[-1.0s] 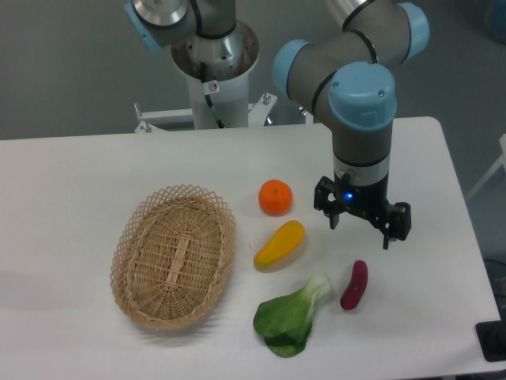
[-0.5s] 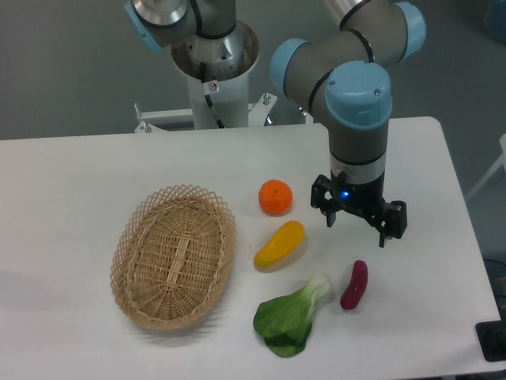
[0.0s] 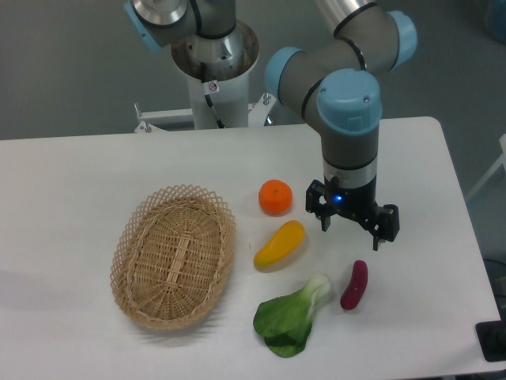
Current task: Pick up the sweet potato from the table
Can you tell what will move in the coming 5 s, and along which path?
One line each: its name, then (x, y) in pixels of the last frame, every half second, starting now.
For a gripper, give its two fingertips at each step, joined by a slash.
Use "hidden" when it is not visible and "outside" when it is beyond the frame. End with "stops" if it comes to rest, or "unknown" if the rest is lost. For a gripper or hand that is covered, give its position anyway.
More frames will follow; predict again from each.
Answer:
purple sweet potato: (355, 285) (355, 285) (355, 285) (355, 285) (355, 285) (355, 285) (358, 285) (344, 282) (306, 279) (292, 276) (286, 276)
gripper: (375, 244)/(329, 227) (354, 258)/(312, 241) (375, 284)/(334, 265) (377, 289)/(338, 269) (376, 290)/(338, 270) (367, 288)/(349, 279) (371, 289)/(353, 280) (376, 283)/(356, 274) (324, 281)/(300, 274) (304, 280)/(279, 274) (307, 278)/(282, 271)

